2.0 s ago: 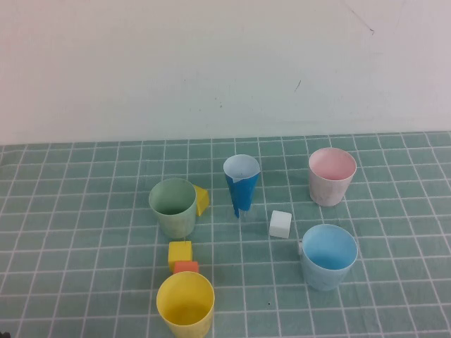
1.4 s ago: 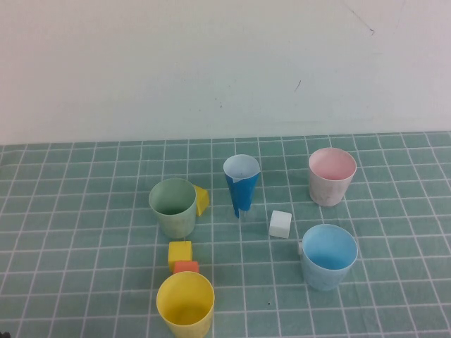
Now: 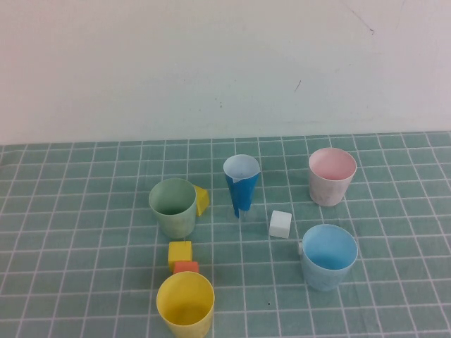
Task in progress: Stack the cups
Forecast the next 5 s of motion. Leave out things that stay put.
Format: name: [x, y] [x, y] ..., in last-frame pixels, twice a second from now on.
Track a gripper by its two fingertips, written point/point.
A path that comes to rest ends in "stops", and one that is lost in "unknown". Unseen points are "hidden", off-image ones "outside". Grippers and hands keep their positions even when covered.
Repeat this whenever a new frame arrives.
yellow cup: [186, 306] [186, 306] [186, 306] [186, 306] [186, 306] [186, 306] [186, 306] [199, 280] [179, 147] [167, 183] [171, 201]
robot's left gripper: outside outside outside [33, 271]/[33, 271] [114, 295]/[114, 295] [158, 268]/[177, 277] [149, 283]/[179, 305] [181, 264]/[181, 264] [158, 131]/[158, 131] [143, 175]/[144, 176] [142, 175]/[156, 178]

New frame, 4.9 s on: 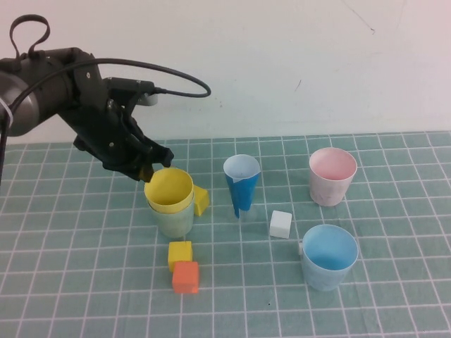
pink cup: [332, 176] [332, 176] [332, 176] [332, 176] [332, 176] [336, 191] [342, 210] [347, 230] [336, 241] [330, 249] [330, 249]
robot's left gripper: [146, 176]/[151, 178] [116, 126]/[121, 127] outside outside outside outside outside outside outside outside outside
robot's right gripper: outside outside outside [366, 168]/[366, 168] [336, 151]/[352, 136] [341, 172]/[343, 170] [354, 153]/[355, 152] [357, 211]/[357, 210] [345, 222]/[346, 221] [337, 216]/[350, 202] outside

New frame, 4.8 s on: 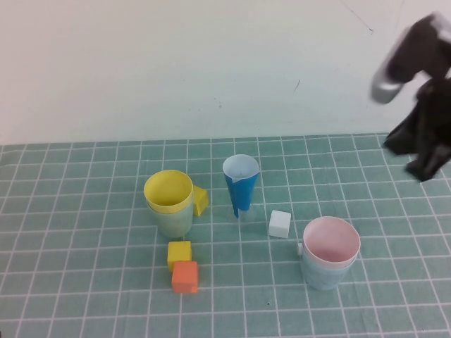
robot's left gripper: outside outside [47, 288]/[47, 288] [49, 287]/[49, 287] [14, 276]/[14, 276] outside outside stops
robot's right gripper: [389, 148]/[390, 145] outside outside outside outside outside outside outside outside outside outside

